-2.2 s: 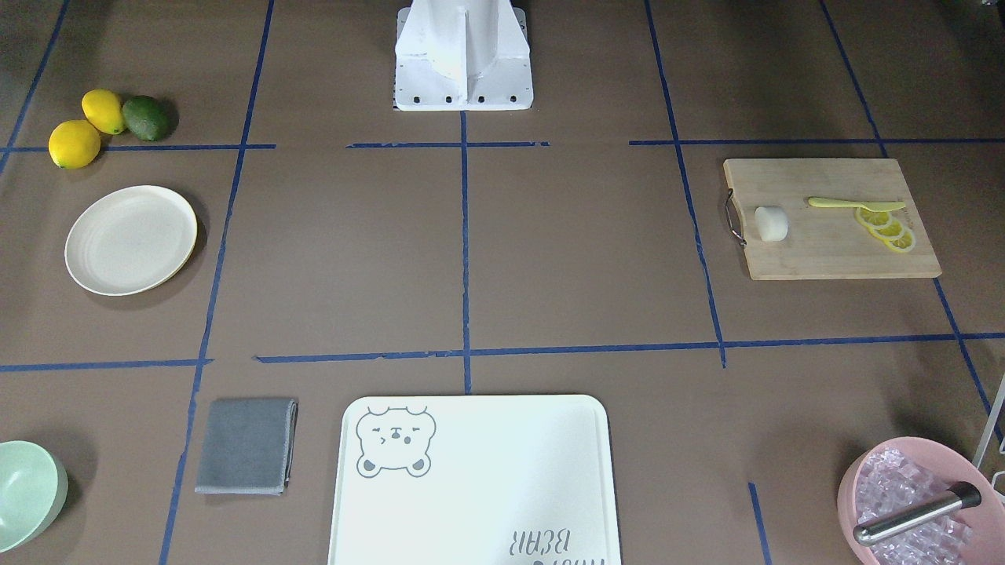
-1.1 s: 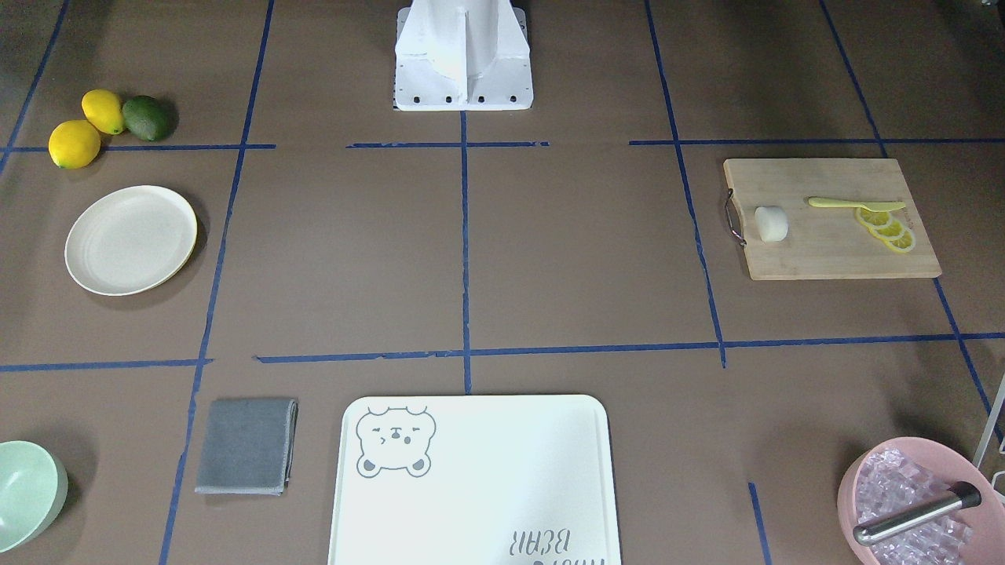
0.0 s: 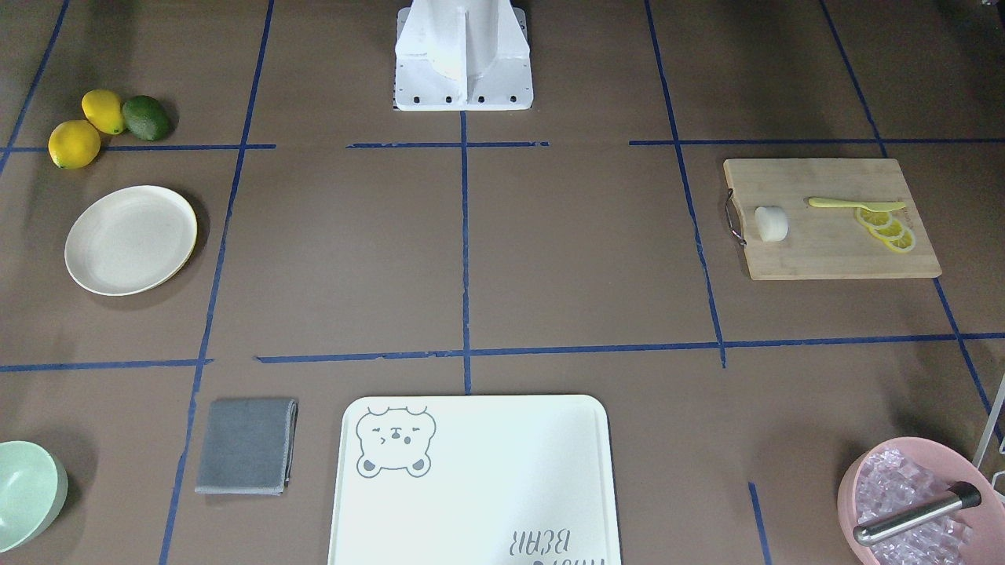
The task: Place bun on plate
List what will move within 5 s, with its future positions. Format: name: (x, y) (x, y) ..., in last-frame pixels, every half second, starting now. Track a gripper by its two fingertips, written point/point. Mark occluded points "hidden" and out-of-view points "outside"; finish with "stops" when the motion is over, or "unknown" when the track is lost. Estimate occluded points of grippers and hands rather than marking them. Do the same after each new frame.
white round plate: (130, 240) (130, 240) (130, 240) (130, 240) (128, 240) (140, 230) (181, 222) (298, 230) (415, 238) (463, 243) (463, 245)
robot's right gripper: outside (74, 247)/(25, 246) (95, 237)/(45, 235) (92, 239)/(47, 236) (83, 241)/(70, 240) (84, 231)/(81, 231) (121, 219)/(119, 219) (288, 233)/(286, 233) (398, 231)/(396, 231) (408, 233)/(406, 233) (413, 233)/(401, 233)

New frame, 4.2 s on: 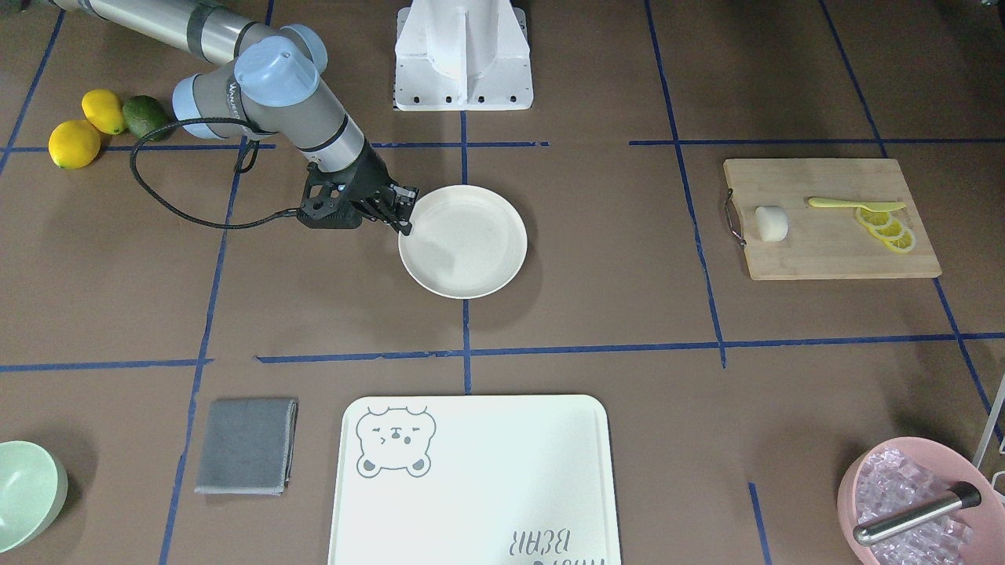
robot's left gripper: outside outside outside outside (952, 188)/(890, 191) (874, 194)/(819, 199) (826, 207)/(776, 213) (808, 220)/(760, 225) (796, 227)/(748, 231) stops
robot's right gripper: (408, 231)/(405, 231) (408, 233)/(406, 233) (417, 235)/(390, 234) (396, 234)/(343, 231) (340, 241)/(279, 241) (276, 250)/(210, 253) (202, 258)/(132, 264) (158, 258)/(86, 266) stops

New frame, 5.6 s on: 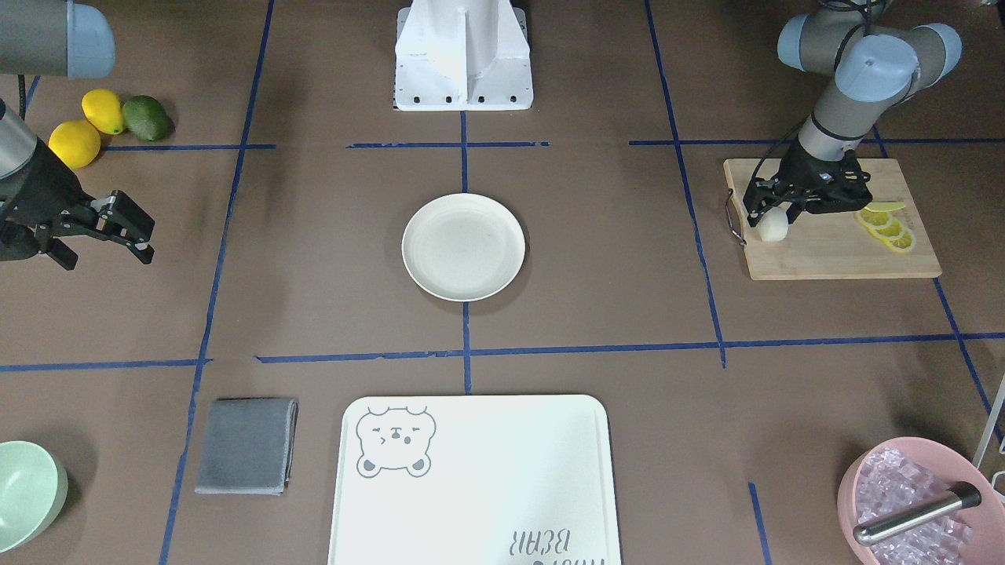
small white bun: (771, 223) (775, 223) (754, 223) (683, 222) (611, 221) (546, 222) (506, 232) (474, 239) stops
robot's left gripper: (786, 222)/(751, 225) (780, 223)/(756, 225) (777, 219)/(762, 220) (755, 203)/(739, 204) (662, 211)/(644, 212) (538, 215)/(520, 217) (493, 231)/(475, 232) (480, 240)/(463, 240) (478, 240)/(457, 241) (492, 236)/(445, 238) (524, 238)/(469, 241)
robot's right gripper: (149, 259)/(78, 265) (148, 258)/(77, 264) (149, 255)/(78, 261) (141, 250)/(71, 256) (103, 248)/(32, 253) (72, 244)/(0, 250) (69, 244)/outside (68, 244)/outside (68, 244)/outside (67, 245)/outside (56, 242)/outside

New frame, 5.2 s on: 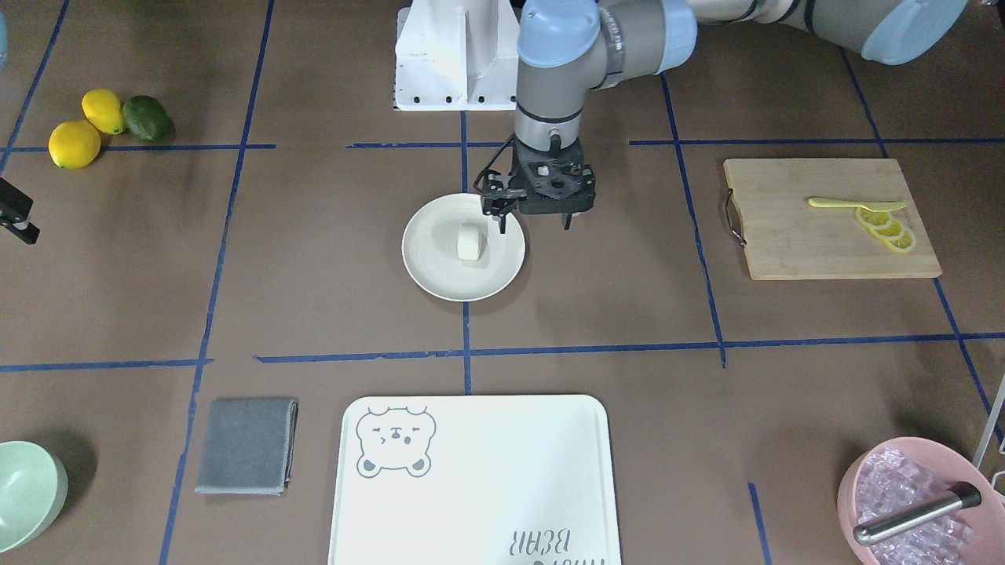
robot's left gripper: (563, 230)/(505, 233) (703, 235)/(640, 236) (895, 245)/(827, 240) outside outside outside outside outside outside stops
robot's right gripper: (34, 239)/outside outside outside outside outside stops

